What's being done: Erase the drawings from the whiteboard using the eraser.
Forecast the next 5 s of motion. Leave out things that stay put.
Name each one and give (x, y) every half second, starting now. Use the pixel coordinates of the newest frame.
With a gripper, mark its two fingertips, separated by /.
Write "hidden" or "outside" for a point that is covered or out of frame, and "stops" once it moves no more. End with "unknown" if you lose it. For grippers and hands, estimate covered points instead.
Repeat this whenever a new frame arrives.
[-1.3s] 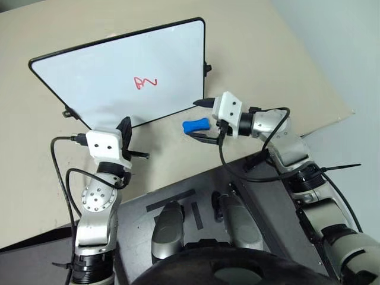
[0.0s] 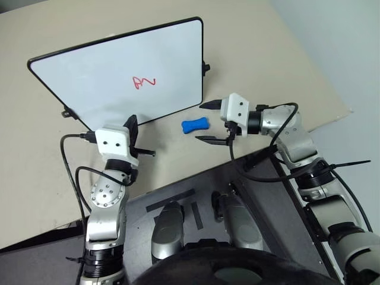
blue bone-shaped eraser: (195, 125) (195, 125) (195, 125) (196, 124) (186, 101) (167, 83) (157, 82) (152, 82) (147, 81) (153, 87) (148, 85)
left gripper: (135, 115)/(132, 116) (140, 116)/(138, 117) (141, 115)/(138, 116) (143, 111)/(140, 112) (142, 112)/(139, 114) (137, 114)/(135, 116) (137, 114)/(134, 115) (139, 113)/(136, 115) (141, 113)/(138, 114) (142, 112)/(139, 113) (143, 110)/(140, 111)
right gripper: (199, 106)/(195, 137) (195, 115)/(192, 143) (192, 115)/(189, 141) (193, 118)/(191, 133) (183, 95)/(182, 106) (163, 76)/(164, 88) (152, 74)/(154, 87) (148, 73)/(150, 87) (143, 73)/(145, 87) (148, 79)/(150, 91) (143, 76)/(145, 89)

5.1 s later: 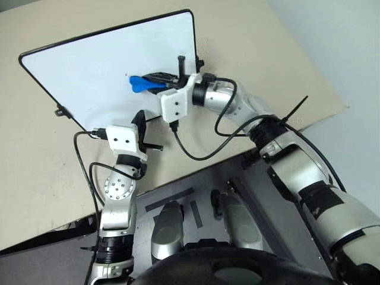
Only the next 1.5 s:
blue bone-shaped eraser: (147, 84) (150, 82) (144, 79) (138, 75)
right gripper: (142, 76)/(144, 88) (145, 74)/(148, 87) (139, 70)/(142, 83) (134, 65)/(137, 80)

